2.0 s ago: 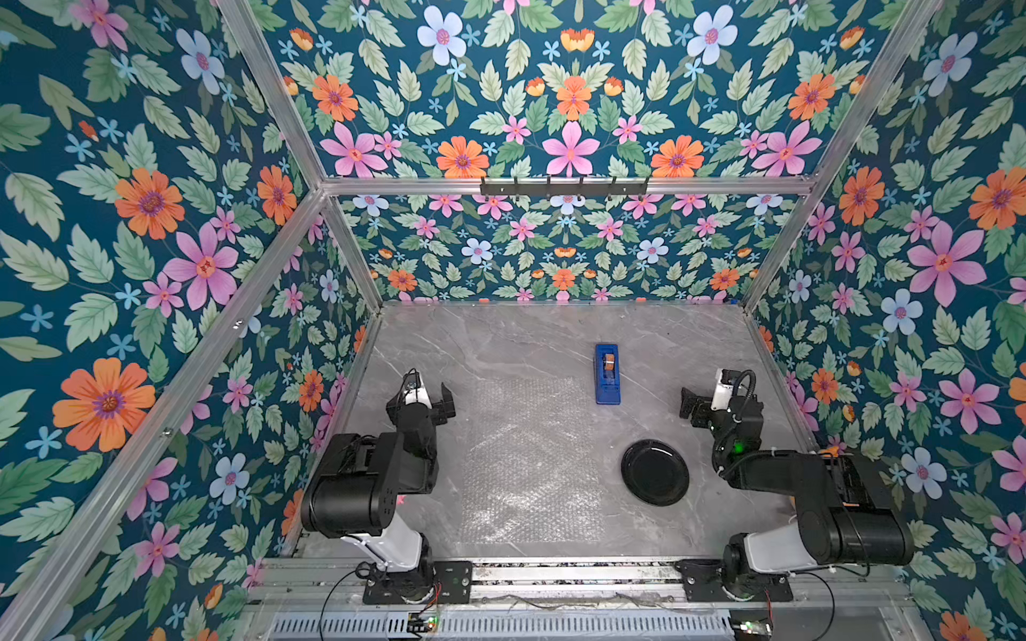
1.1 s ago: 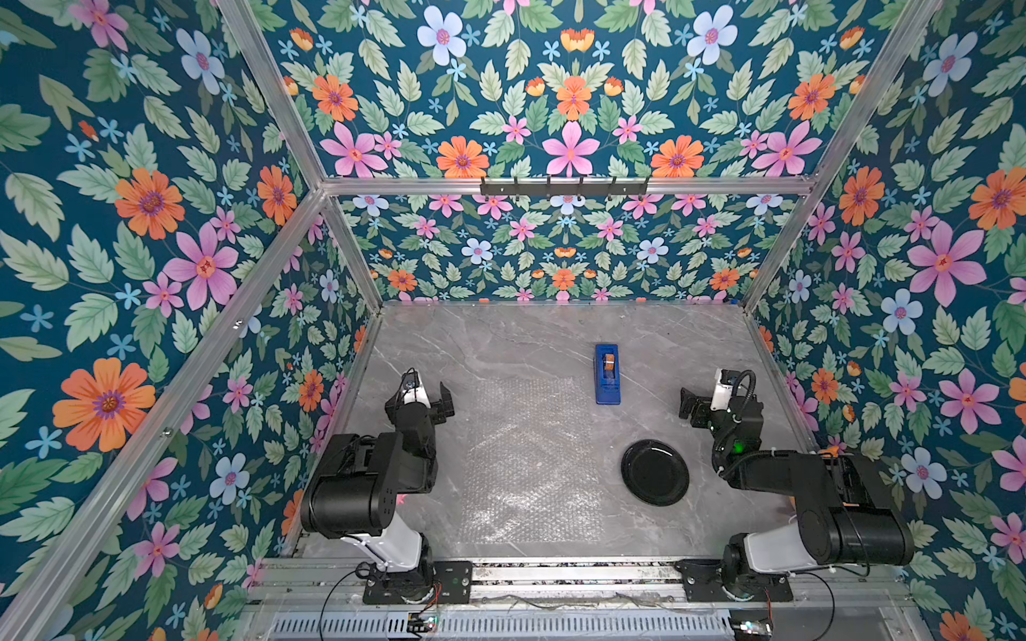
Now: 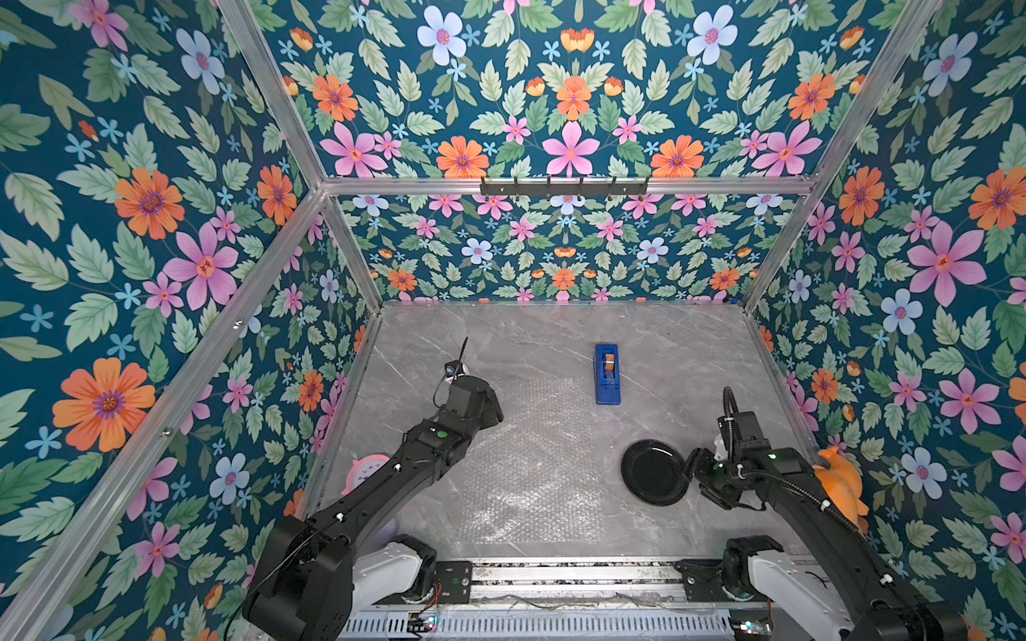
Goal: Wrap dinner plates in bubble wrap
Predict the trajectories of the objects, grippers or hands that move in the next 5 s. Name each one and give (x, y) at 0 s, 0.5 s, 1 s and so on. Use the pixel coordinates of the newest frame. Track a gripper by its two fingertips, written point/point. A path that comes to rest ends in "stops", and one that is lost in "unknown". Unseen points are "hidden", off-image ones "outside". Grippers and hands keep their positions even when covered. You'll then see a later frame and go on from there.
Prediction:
black plate: (654, 473) (649, 469) (636, 456) (542, 451) (529, 456) stops
robot's left gripper: (468, 406)/(495, 397) (471, 405)/(498, 395) (480, 395)/(504, 385) (484, 396)/(498, 390) (494, 409)/(502, 405) (512, 427)/(519, 424) (522, 427)/(526, 425) (521, 431)/(524, 429) (513, 432)/(513, 432) (510, 441)/(510, 441) (518, 451)/(518, 450)
robot's right gripper: (676, 473)/(698, 490) (668, 482)/(682, 494) (664, 471)/(665, 472) (567, 455)/(568, 455) (558, 460)/(558, 460) (561, 475)/(573, 476) (594, 536)/(607, 538) (590, 527)/(590, 527) (537, 465)/(537, 465) (516, 448)/(516, 448) (516, 444)/(516, 444)

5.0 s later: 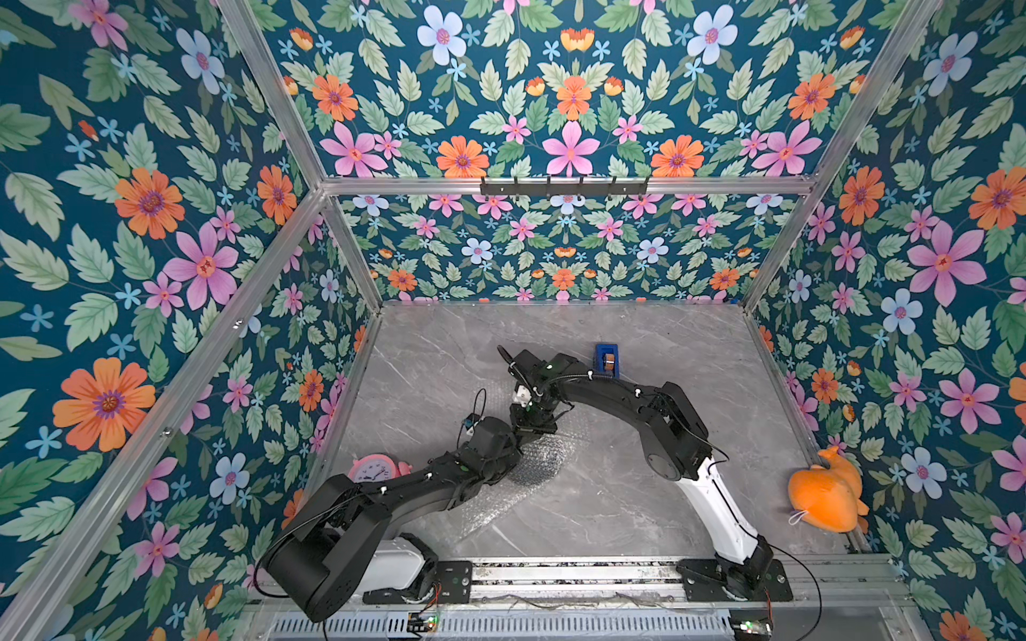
robot's left gripper: (518, 450)/(518, 450) (516, 450)/(516, 450) (515, 442)/(516, 442) (463, 390)/(480, 375) (467, 390)/(478, 381) (473, 389)/(484, 382) (476, 394)/(476, 394) (483, 395)/(483, 395) (516, 420)/(516, 420) (515, 410)/(515, 410) (512, 440)/(512, 440)

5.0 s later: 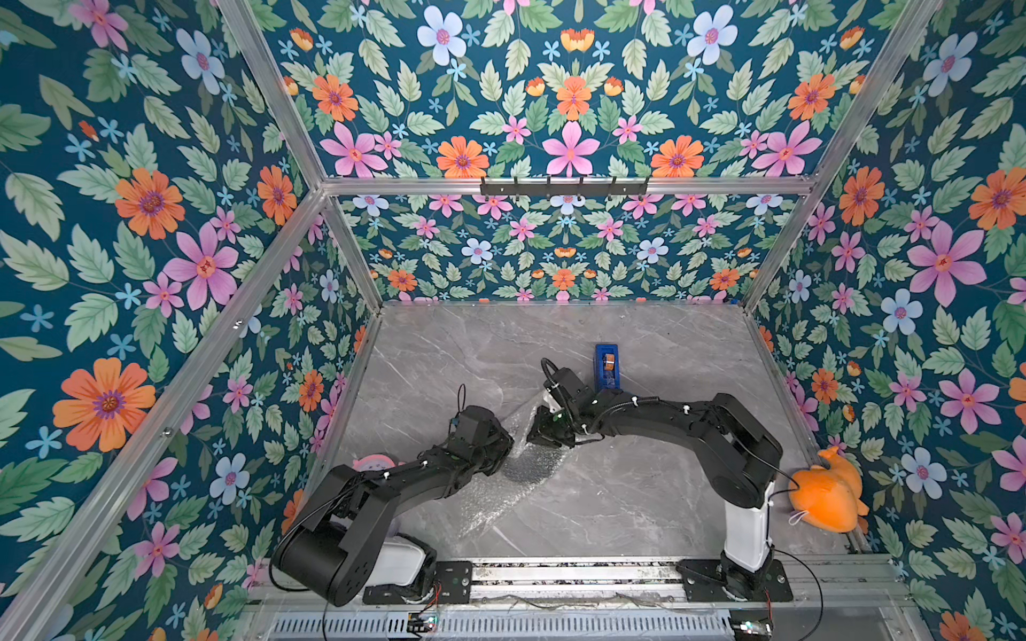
robot's left gripper: (512, 440)/(512, 440) (513, 434)/(513, 433) (527, 450)/(528, 449) (528, 454)/(528, 454) (527, 453)/(528, 452) (519, 445)/(531, 432) (519, 447)/(520, 447) stops
robot's right gripper: (528, 439)/(531, 440) (544, 460)/(544, 460) (534, 457)/(534, 457) (541, 446)/(541, 446) (533, 433)/(533, 433) (533, 443)/(534, 444) (530, 440)/(533, 441) (563, 379)/(576, 382) (568, 376)/(580, 378) (572, 371)/(572, 371) (542, 435)/(542, 435)

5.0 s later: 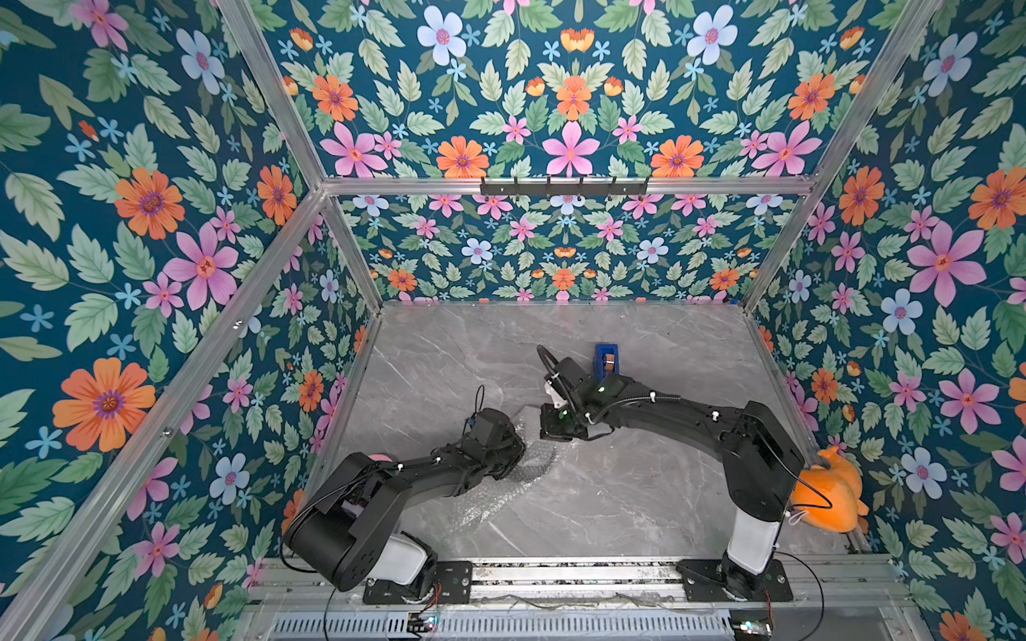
robot's left gripper: (524, 449)/(524, 449) (521, 446)/(521, 446) (504, 458)/(504, 458) (508, 457)/(508, 457) (511, 435)/(511, 434) (511, 454)/(511, 454) (514, 450)/(514, 450) stops
robot's right gripper: (542, 435)/(542, 435) (536, 453)/(536, 453) (534, 447)/(535, 447) (512, 463)/(512, 463) (510, 465)/(510, 465) (511, 464)/(512, 464) (517, 471)/(529, 473) (533, 482)/(539, 484) (536, 425)/(539, 426) (513, 438)/(515, 438) (527, 460)/(529, 460)

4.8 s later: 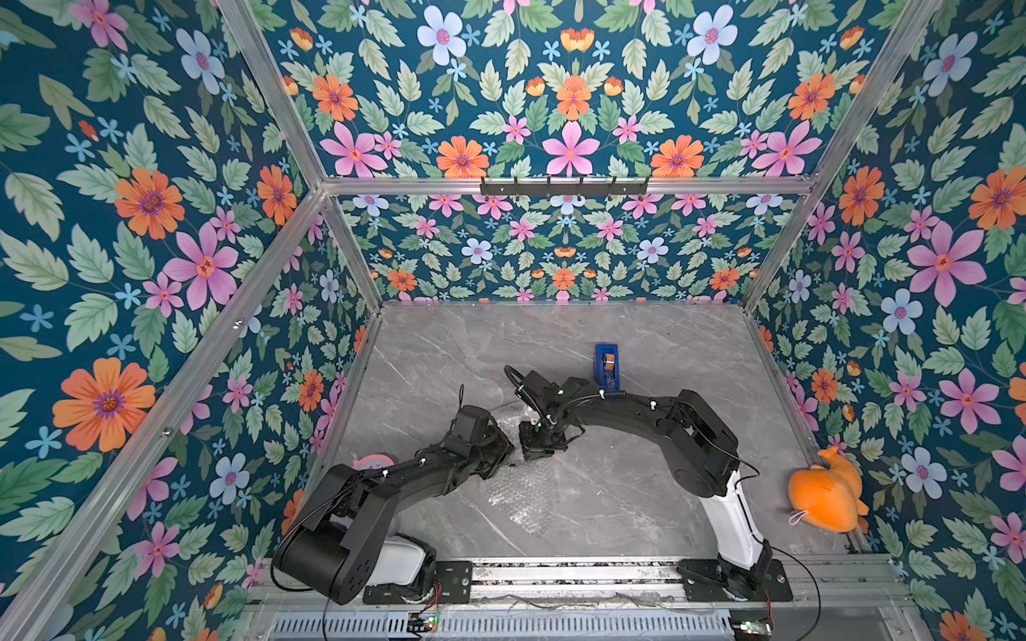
clear bubble wrap sheet: (516, 462) (516, 461) (516, 460) (515, 459) (517, 450) (518, 440) stops
robot's right gripper: (526, 458)/(529, 458) (527, 457)/(534, 458) (550, 529)/(567, 528) (530, 533)/(540, 535) (530, 498)/(530, 498) (516, 423)/(516, 424) (505, 408)/(505, 408) (500, 425)/(501, 425) (500, 425)/(500, 425) (504, 421)/(506, 421) (504, 403)/(508, 404)

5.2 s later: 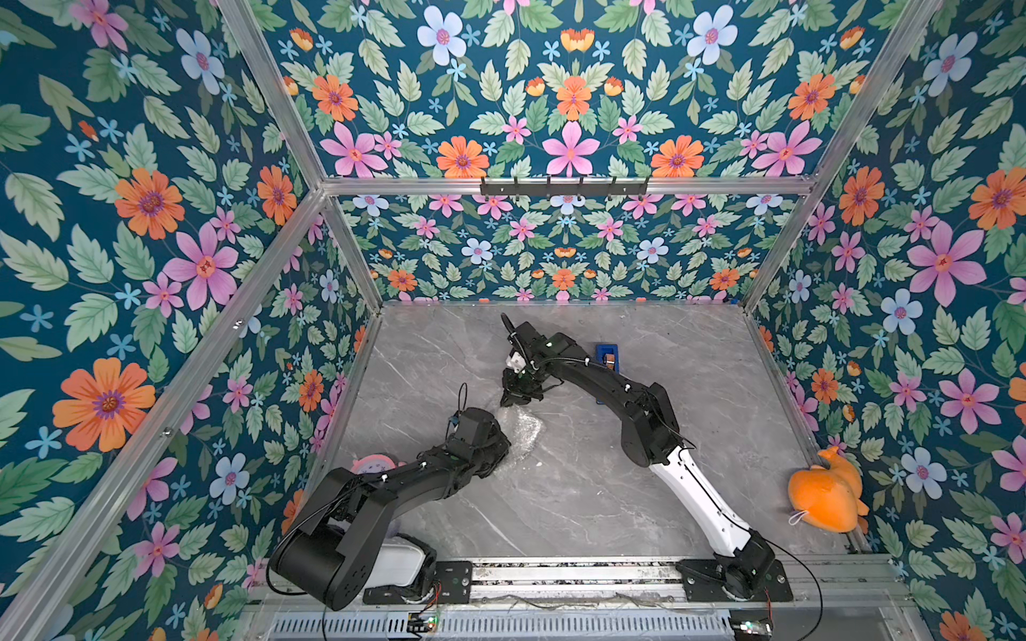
clear bubble wrap sheet: (511, 439) (513, 439) (521, 440) (525, 439) stops
robot's left gripper: (506, 446)/(506, 446) (504, 443)/(505, 442) (509, 443)/(512, 441) (512, 442)/(513, 441) (513, 441)/(517, 438) (514, 438)/(520, 435) (521, 436)/(521, 436) (523, 426)/(523, 426) (530, 429)/(530, 429) stops
robot's right gripper: (502, 404)/(505, 404) (535, 441)/(535, 441) (533, 432)/(538, 433) (539, 423)/(541, 424) (521, 424)/(526, 424) (542, 446)/(543, 446) (543, 448)/(544, 448) (543, 448)/(543, 448) (542, 448)/(542, 448) (557, 406)/(570, 409) (608, 366)/(614, 370)

